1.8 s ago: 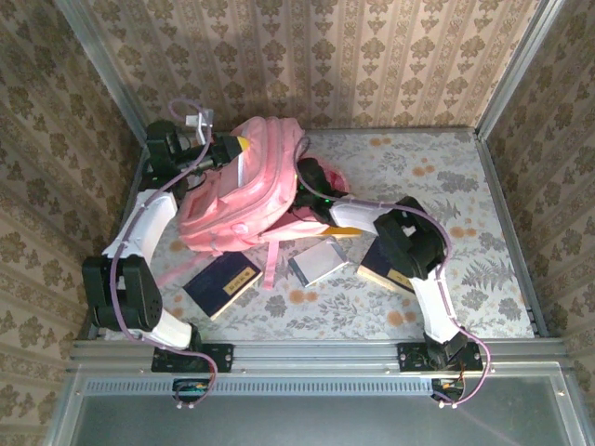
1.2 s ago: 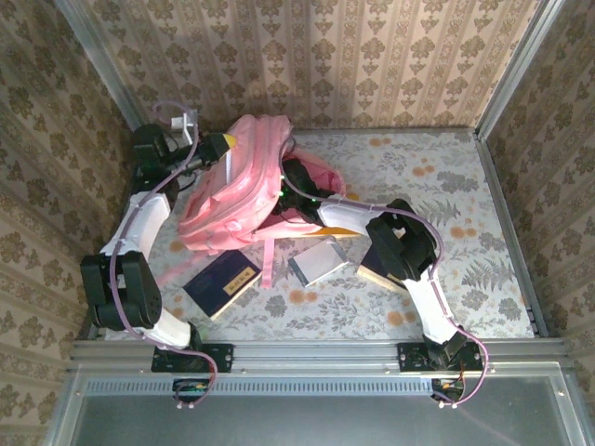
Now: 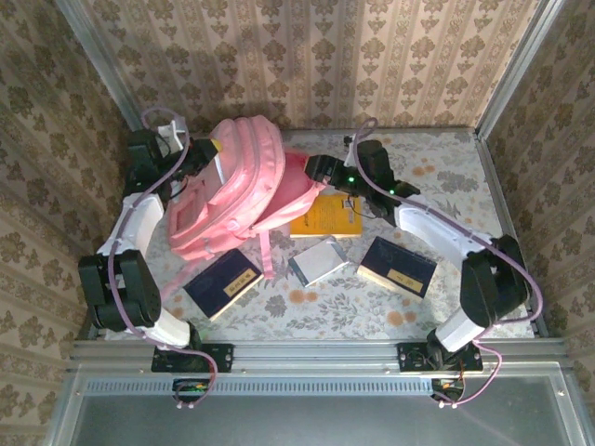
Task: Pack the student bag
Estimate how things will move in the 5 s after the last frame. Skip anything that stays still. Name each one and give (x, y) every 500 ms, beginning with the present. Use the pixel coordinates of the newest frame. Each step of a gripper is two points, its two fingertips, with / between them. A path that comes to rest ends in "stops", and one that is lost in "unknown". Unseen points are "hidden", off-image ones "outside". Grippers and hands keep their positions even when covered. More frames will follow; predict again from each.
small white notebook with grey spine: (318, 262) (318, 262) (318, 262) (318, 262) (317, 262) (314, 261) (312, 260) (312, 260) (311, 257) (313, 253) (311, 239)
robot's left gripper: (220, 145)/(220, 145) (239, 157)/(248, 154) (275, 203)/(288, 204) (278, 271)/(294, 270) (285, 276)/(299, 273) (287, 275)/(300, 271) (281, 271)/(295, 268) (278, 265)/(291, 263) (288, 261)/(299, 258) (299, 251)/(302, 250) (294, 243)/(297, 243)
robot's right gripper: (307, 165)/(329, 173) (333, 197)/(357, 200) (336, 238)/(363, 236) (329, 246)/(355, 245) (324, 248)/(346, 248) (327, 263)/(339, 265) (331, 264)/(340, 265) (333, 264)/(340, 265) (330, 263)/(336, 264) (329, 261)/(334, 263) (328, 252)/(348, 257)

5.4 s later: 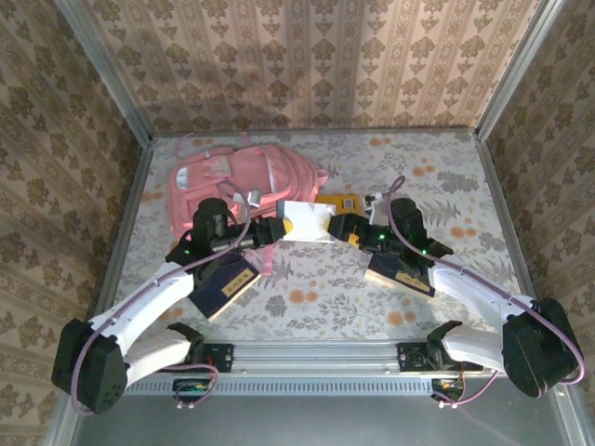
pink backpack: (240, 197) (240, 197) (240, 197) (240, 197) (240, 197) (240, 197) (242, 197) (254, 195) (273, 201) (273, 195) (277, 193)
small white notebook with grey spine: (306, 221) (309, 220) (310, 222) (332, 227) (341, 232) (344, 234) (345, 234) (356, 222) (351, 211) (325, 200) hidden
robot's left gripper: (289, 227)/(291, 226) (291, 226)/(292, 225) (289, 227)/(291, 226) (260, 195)/(271, 189) (256, 165)/(265, 159) (268, 162)/(275, 156) (278, 162)/(279, 161) (277, 156)/(278, 156) (266, 154)/(267, 154) (272, 147)/(272, 147) (274, 143)/(274, 143)
robot's right gripper: (324, 226)/(341, 234) (321, 215)/(325, 221) (325, 218)/(326, 219) (350, 224)/(352, 225) (357, 231)/(359, 232) (357, 232)/(360, 234) (358, 231)/(361, 233) (370, 222)/(373, 223) (367, 210)/(370, 211) (338, 199)/(340, 201) (290, 188)/(293, 190)

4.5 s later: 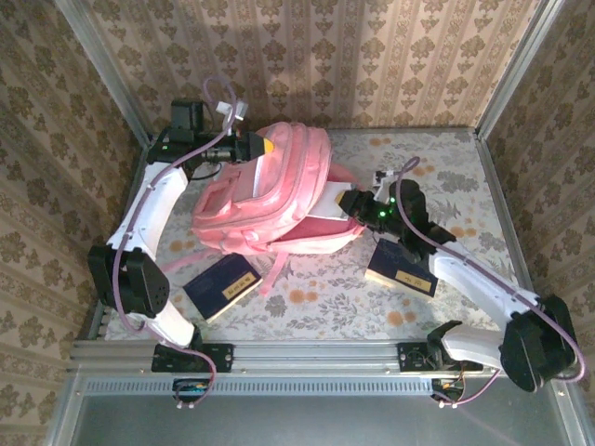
pink backpack: (273, 195) (277, 193) (276, 190) (267, 187) (259, 184) (251, 184) (243, 185) stops
navy book with yellow label: (222, 285) (222, 285) (222, 285) (222, 285) (222, 285) (222, 285) (222, 285) (222, 285) (222, 285) (259, 274) (273, 271)
robot's left gripper: (272, 147)/(273, 147) (274, 142)/(274, 142) (265, 136)/(265, 136) (253, 137)/(253, 136) (233, 134)/(234, 134) (235, 136)/(241, 131) (215, 197)/(230, 191) (223, 273)/(242, 261) (220, 295)/(242, 285) (260, 285)/(282, 281) (274, 256)/(294, 254)
robot's right gripper: (338, 199)/(340, 201) (290, 188)/(292, 190) (256, 184)/(270, 195) (277, 180)/(296, 189) (314, 172)/(335, 178) (326, 193)/(350, 196) (319, 230)/(340, 226) (321, 243)/(341, 238) (320, 251)/(341, 246) (320, 257)/(342, 252) (323, 264)/(335, 261)

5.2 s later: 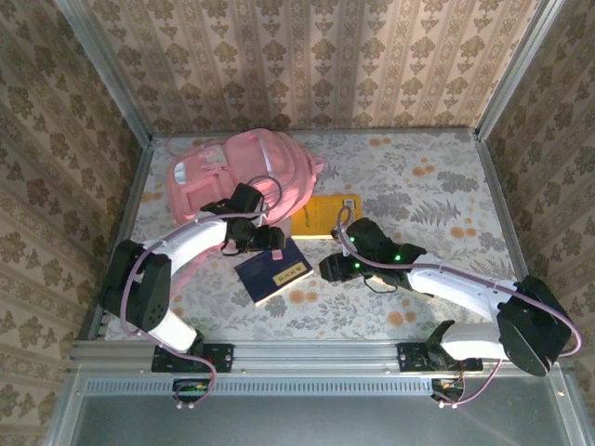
navy book with yellow label: (273, 271) (274, 271) (286, 276) (300, 282) (310, 286) (314, 283) (314, 275) (314, 267) (309, 251) (304, 235) (296, 195)
robot's left gripper: (260, 248)/(280, 246) (256, 255)/(276, 254) (265, 263)/(285, 265) (280, 276)/(299, 276) (292, 278)/(310, 278) (299, 282)/(316, 283) (299, 279)/(316, 279) (294, 255)/(305, 255) (308, 253)/(309, 253) (302, 238)/(303, 238) (288, 193)/(290, 193)
robot's right gripper: (320, 270)/(331, 267) (318, 276)/(330, 272) (318, 281)/(331, 276) (321, 283)/(336, 282) (327, 277)/(341, 283) (325, 270)/(336, 276) (327, 271)/(329, 273) (322, 252)/(324, 252) (320, 243)/(321, 244) (327, 236)/(335, 236) (319, 228)/(325, 229)

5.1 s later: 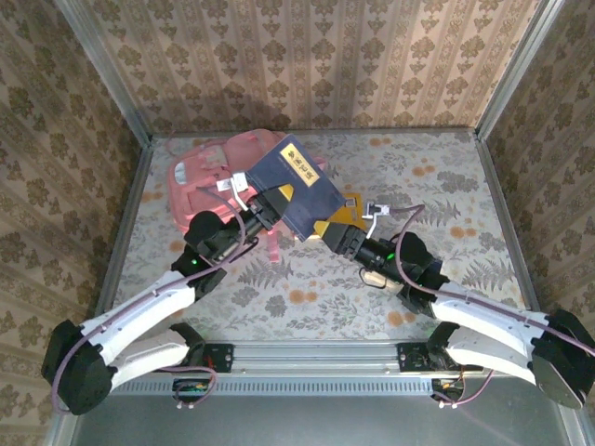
pink backpack: (241, 187) (241, 187) (241, 187) (241, 187) (241, 187) (241, 187) (241, 187) (246, 193) (254, 201) (261, 209) (260, 208)
navy book with yellow label: (296, 188) (301, 182) (319, 184) (349, 195) (365, 209) (365, 215) (364, 219) (346, 218) (324, 215) (302, 212) (265, 209)
robot's left gripper: (289, 187)/(290, 187) (294, 183)/(295, 183) (293, 185)/(297, 183) (231, 164)/(247, 153) (252, 153)/(263, 144) (264, 153)/(271, 145) (270, 148)/(271, 147) (261, 148)/(261, 148) (239, 163)/(240, 163) (248, 165)/(249, 165) (248, 160)/(248, 160)
robot's right gripper: (316, 224)/(322, 226) (314, 197)/(315, 200) (323, 195)/(323, 196) (375, 201)/(375, 202) (378, 219)/(379, 220) (378, 224)/(380, 224) (376, 226)/(378, 227) (376, 217)/(379, 218) (357, 218)/(359, 218) (323, 212)/(324, 213) (270, 209)/(272, 210)

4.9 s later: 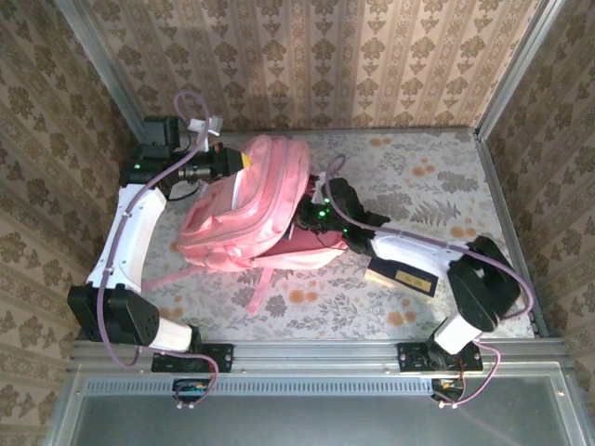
pink backpack: (260, 209) (258, 206) (255, 203) (234, 202) (219, 208) (215, 210) (213, 209) stops
navy book with yellow label: (403, 269) (403, 269) (403, 269) (403, 269) (403, 269) (391, 268) (367, 265) (348, 263) (349, 263) (342, 267) (329, 273)
yellow book: hidden hidden (335, 226) (335, 226) (335, 226) (333, 225) (327, 221) (321, 215) stops
robot's left gripper: (249, 162)/(249, 161) (238, 157)/(239, 157) (224, 158)/(224, 157) (208, 163)/(208, 162) (206, 170)/(213, 164) (244, 178)/(257, 177) (276, 215)/(287, 216) (298, 253)/(309, 253) (307, 261)/(318, 260) (302, 266)/(312, 264) (298, 268)/(308, 265)
robot's right gripper: (279, 209)/(281, 211) (236, 207)/(248, 212) (258, 203)/(278, 207) (302, 190)/(321, 191) (351, 211)/(377, 217) (401, 240)/(424, 256) (359, 256)/(382, 267) (345, 248)/(368, 255) (351, 247)/(374, 252) (341, 251)/(360, 256) (331, 257)/(345, 264)

